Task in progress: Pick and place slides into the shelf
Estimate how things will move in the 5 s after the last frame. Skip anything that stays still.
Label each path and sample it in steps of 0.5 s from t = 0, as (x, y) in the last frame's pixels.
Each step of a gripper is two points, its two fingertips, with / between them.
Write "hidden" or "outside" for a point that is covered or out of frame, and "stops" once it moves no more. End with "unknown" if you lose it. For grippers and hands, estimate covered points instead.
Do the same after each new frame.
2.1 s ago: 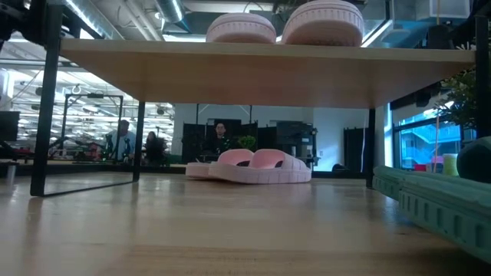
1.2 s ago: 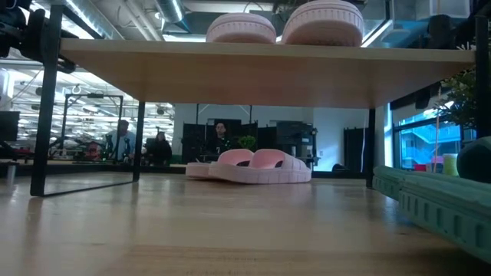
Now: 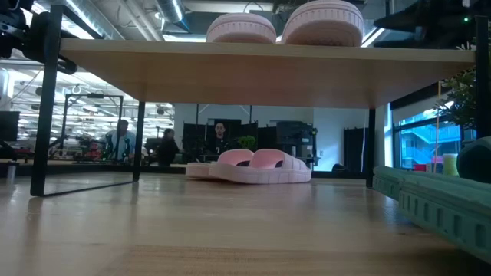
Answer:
right gripper: (374, 23)/(374, 44) (322, 17)/(343, 37) (301, 48)/(329, 61) (289, 86)/(322, 90) (289, 123)/(323, 121) (283, 139)/(316, 135) (282, 148)/(311, 146) (282, 156)/(306, 155) (282, 158)/(301, 157) (282, 159)/(298, 158) (282, 159)/(295, 157)

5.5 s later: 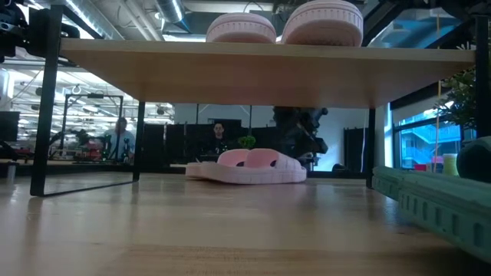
pink slide sandal: (254, 167) (251, 167) (245, 166) (268, 163) (291, 159) (314, 155) (313, 152) (324, 159) (340, 170) stops
pink slide sandal: (320, 37) (320, 37) (321, 35) (318, 34) (315, 33) (311, 32) (311, 32) (311, 32) (310, 31) (310, 28) (312, 26)
right gripper: (282, 158)/(292, 157) (281, 158)/(288, 157) (280, 156)/(288, 156) (291, 148)/(299, 148) (301, 140)/(310, 140) (311, 132)/(321, 132) (311, 128)/(320, 128) (316, 133)/(324, 133) (323, 146)/(331, 146) stops

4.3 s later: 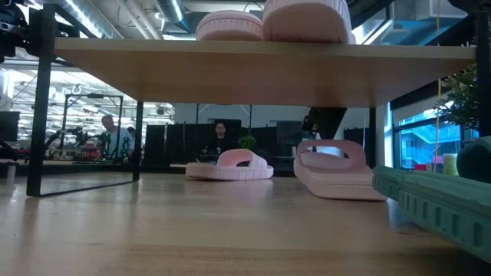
pink slide sandal: (308, 31) (312, 23) (312, 31) (307, 37) (294, 40) (289, 40) stops
pink slide sandal: (232, 39) (234, 40) (233, 40) (232, 40) (222, 42) (218, 43) stops
right gripper: (323, 146)/(331, 146) (323, 150)/(331, 150) (317, 143)/(324, 143) (296, 120)/(301, 117) (280, 114)/(284, 113) (277, 114)/(281, 113) (277, 116)/(280, 116) (278, 123)/(281, 122) (278, 130)/(282, 129) stops

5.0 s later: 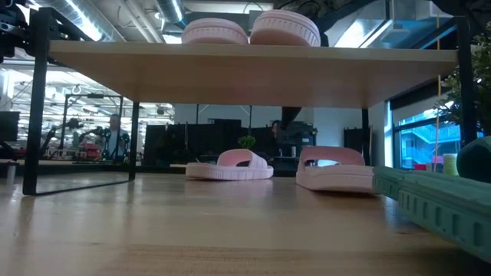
pink slide sandal: (285, 41) (285, 41) (286, 43) (288, 45) (298, 41) (298, 42) (298, 42) (299, 41) (305, 38) stops
right gripper: (282, 130)/(285, 129) (283, 130)/(287, 129) (285, 130)/(289, 130) (286, 132)/(291, 131) (285, 129)/(292, 128) (282, 117)/(289, 117) (281, 117)/(289, 118) (280, 118)/(288, 119) (283, 115)/(290, 119) (280, 109)/(287, 115) (279, 108)/(285, 114)

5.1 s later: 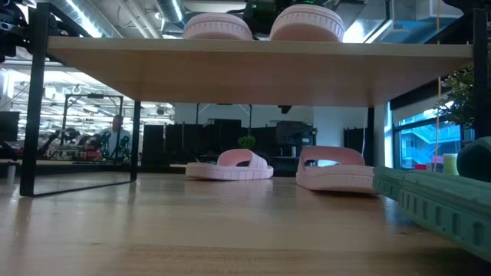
pink slide sandal: (305, 38) (305, 38) (299, 38) (301, 37) (304, 42) (304, 52) (304, 55) (303, 41) (288, 47) (297, 62) (284, 75)
right gripper: (279, 108)/(285, 113) (279, 108)/(285, 114) (277, 111)/(282, 112) (274, 96)/(283, 96) (275, 85)/(286, 85) (280, 83)/(291, 83) (282, 81)/(292, 81) (279, 64)/(289, 64) (270, 63)/(281, 63) (274, 71)/(287, 73) (273, 81)/(287, 83)

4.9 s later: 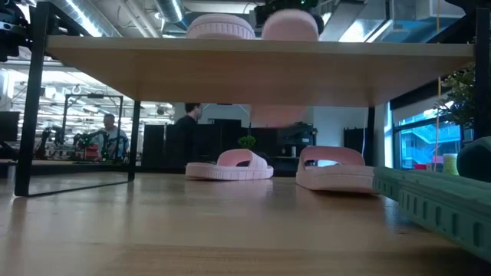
pink slide sandal: (285, 69) (280, 101) (278, 114) (278, 114) (278, 114) (278, 114) (278, 114) (277, 114) (278, 114) (280, 114) (279, 58)
right gripper: (272, 79)/(286, 81) (274, 90)/(292, 91) (273, 90)/(295, 90) (275, 63)/(288, 69) (276, 48)/(284, 59) (276, 51)/(284, 61) (277, 56)/(286, 66) (279, 77)/(291, 86) (279, 94)/(291, 99) (281, 99)/(289, 101) (280, 43)/(288, 45)

